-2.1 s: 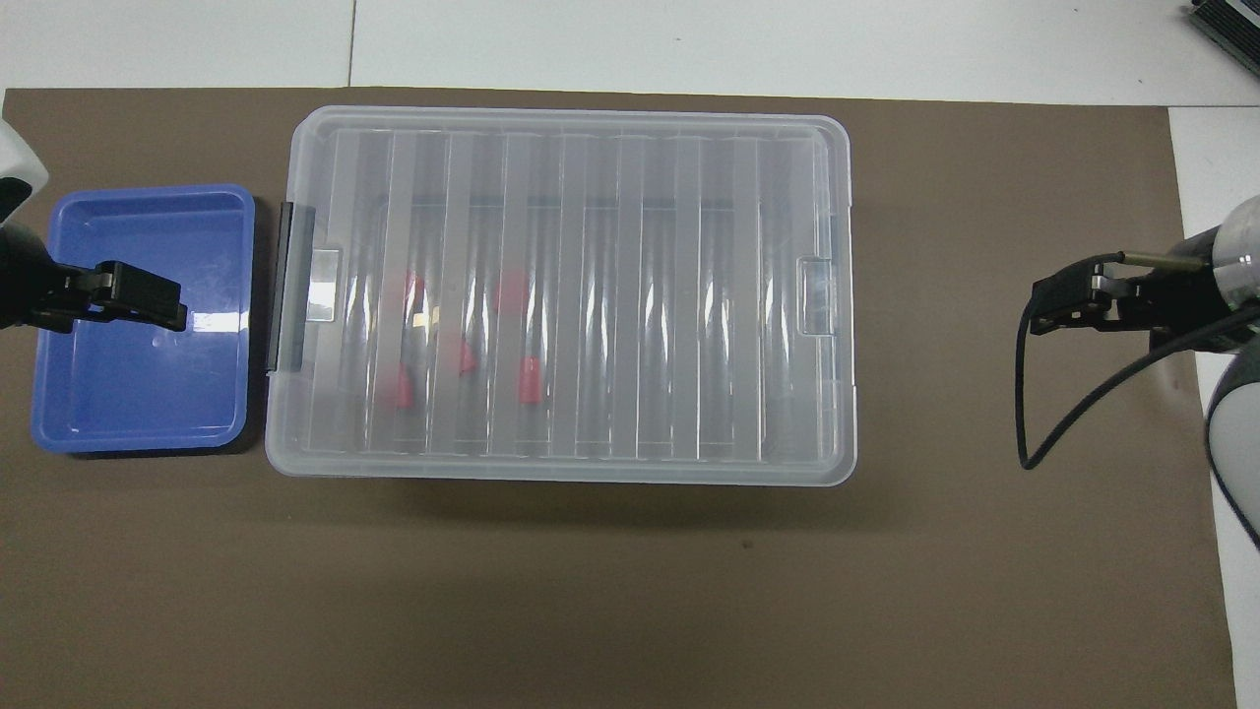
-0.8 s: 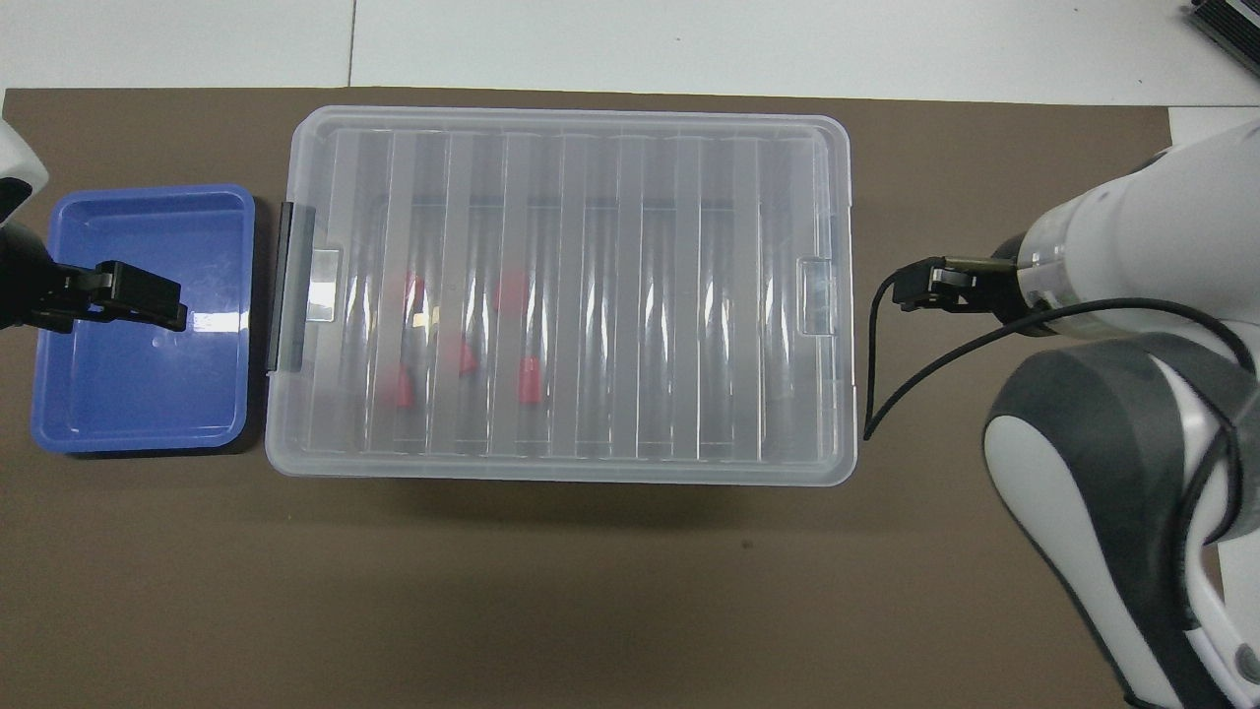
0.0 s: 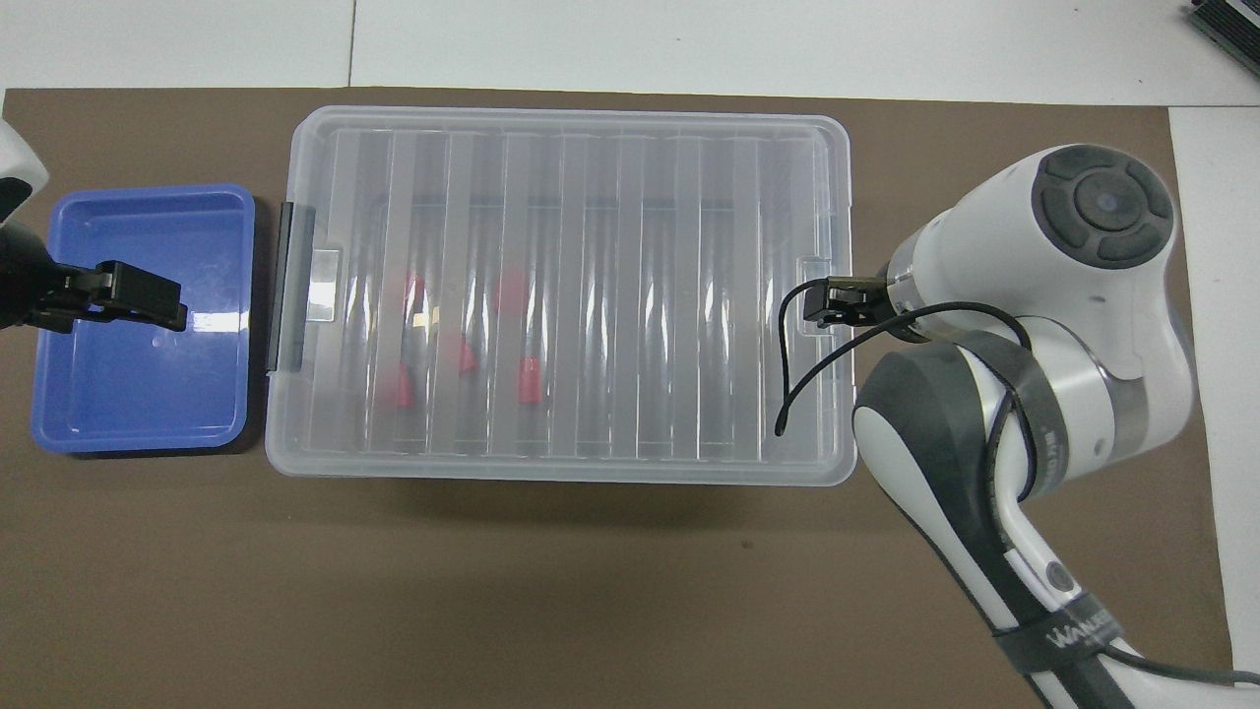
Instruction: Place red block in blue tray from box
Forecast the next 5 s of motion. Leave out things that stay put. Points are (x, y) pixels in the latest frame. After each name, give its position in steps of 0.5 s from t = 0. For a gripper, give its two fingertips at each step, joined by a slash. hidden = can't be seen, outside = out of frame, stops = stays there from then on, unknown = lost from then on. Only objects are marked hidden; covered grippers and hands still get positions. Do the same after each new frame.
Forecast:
clear plastic box lid: (567, 293) (567, 293) (597, 293) (667, 294) (734, 296) (773, 297) (785, 297) stops
robot's left gripper: (173, 316)/(66, 319) (173, 316)/(66, 319) (173, 316)/(66, 319) (173, 316)/(66, 319) (173, 316)/(66, 319) (173, 316)/(66, 319) (173, 316)/(66, 319) (191, 254)/(95, 298) (344, 244)/(260, 291) (404, 270)/(332, 311) (435, 288)/(369, 327)
robot's right gripper: (909, 326)/(827, 317) (906, 335)/(826, 329) (946, 323)/(867, 326) (1014, 304)/(935, 324) (1072, 297)/(1002, 333) (1109, 295)/(1045, 341) (1110, 295)/(1046, 341) (1119, 300)/(1052, 344) (1114, 333)/(1025, 353) (1091, 319)/(990, 318) (1139, 317)/(1029, 303)

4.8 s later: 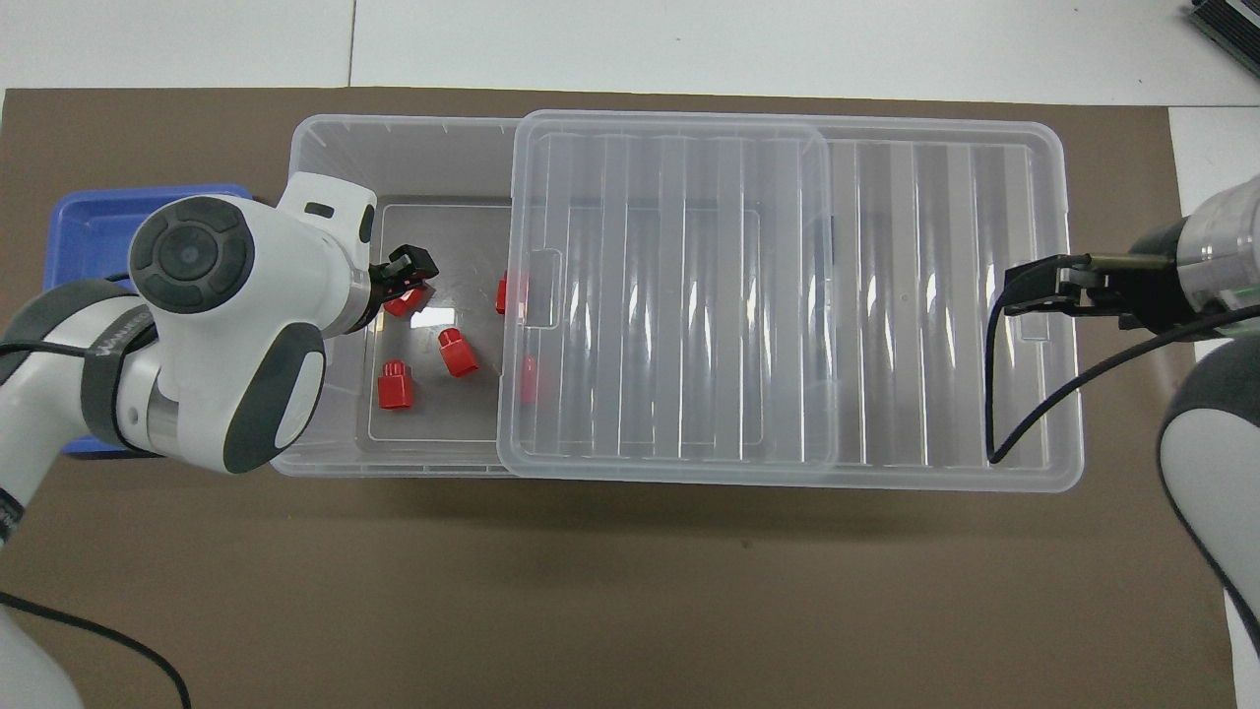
clear plastic box lid: (790, 297) (790, 297) (790, 297) (790, 297) (790, 297) (790, 297) (790, 297) (790, 297) (790, 297) (787, 297) (751, 295)
red block: (459, 353) (459, 353) (459, 353) (459, 353) (459, 354) (458, 354) (419, 324) (334, 295) (175, 287) (25, 294) (54, 335)
robot's left gripper: (413, 278)/(345, 319) (454, 296)/(391, 333) (458, 306)/(399, 343) (472, 311)/(414, 349) (475, 325)/(422, 355) (460, 333)/(438, 345) (429, 307)/(405, 321) (345, 263)/(318, 281) (210, 266)/(175, 282) (40, 270)/outside (72, 314)/(39, 318)
robot's right gripper: (1120, 315)/(1014, 303) (1157, 315)/(1045, 299) (1164, 320)/(1052, 303) (1161, 324)/(1049, 307) (1160, 324)/(1049, 307) (1156, 330)/(1045, 313) (1145, 332)/(1054, 317) (1146, 321)/(1143, 320) (1142, 306)/(1141, 305) (1090, 291)/(1090, 291) (1037, 287)/(1036, 286)

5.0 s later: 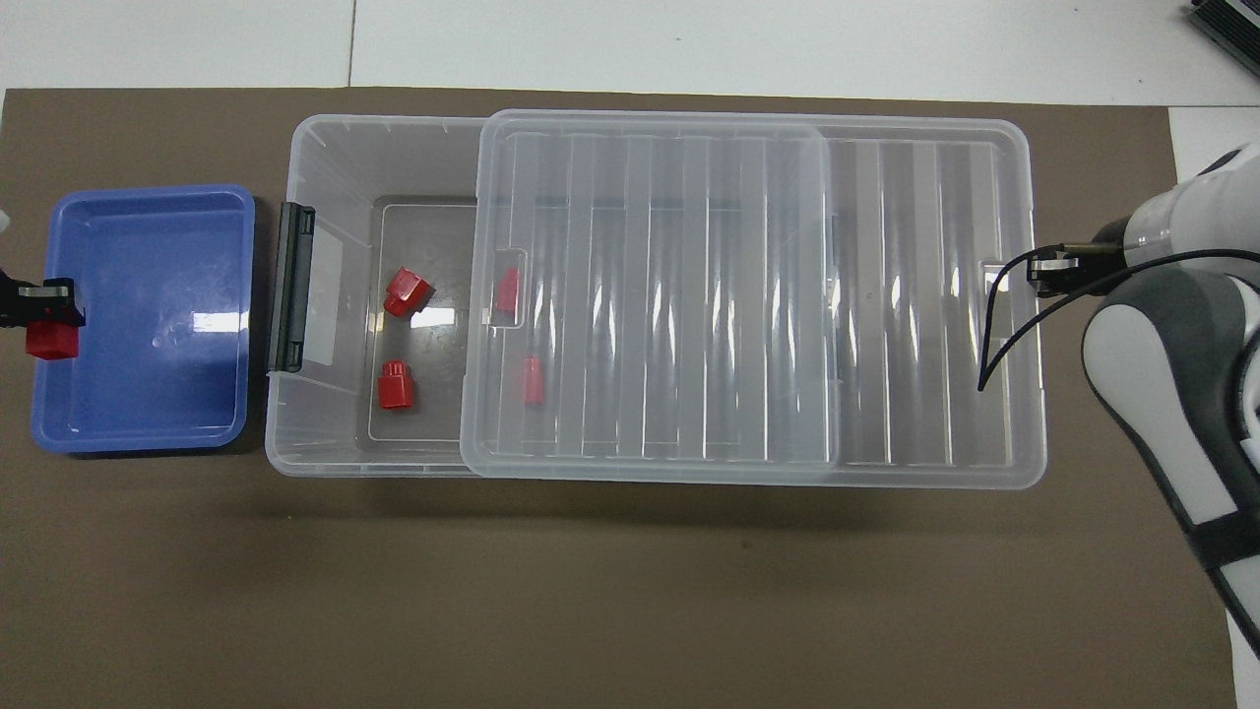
clear plastic box lid: (754, 295) (672, 293) (602, 293) (582, 293) (569, 293) stops
red block: (51, 335) (130, 334) (147, 345) (160, 349) stops
robot's left gripper: (71, 315)/(38, 319) (153, 316)/(126, 320) (161, 326)/(134, 330) (175, 332)/(149, 335) (175, 332)/(149, 335) (192, 330)/(124, 338) (86, 317)/outside (61, 359)/outside (90, 357)/outside (126, 329)/(17, 325) (136, 339)/(27, 333)
robot's right gripper: (1040, 287)/(1039, 286) (961, 290)/(960, 290) (896, 300)/(895, 300) (876, 305)/(875, 305) (865, 308)/(864, 308) (879, 306)/(878, 306) (991, 318)/(972, 317) (1112, 338)/(1016, 325) (1201, 328)/(1090, 310) (1197, 336)/(1086, 319) (1190, 352)/(1080, 335)

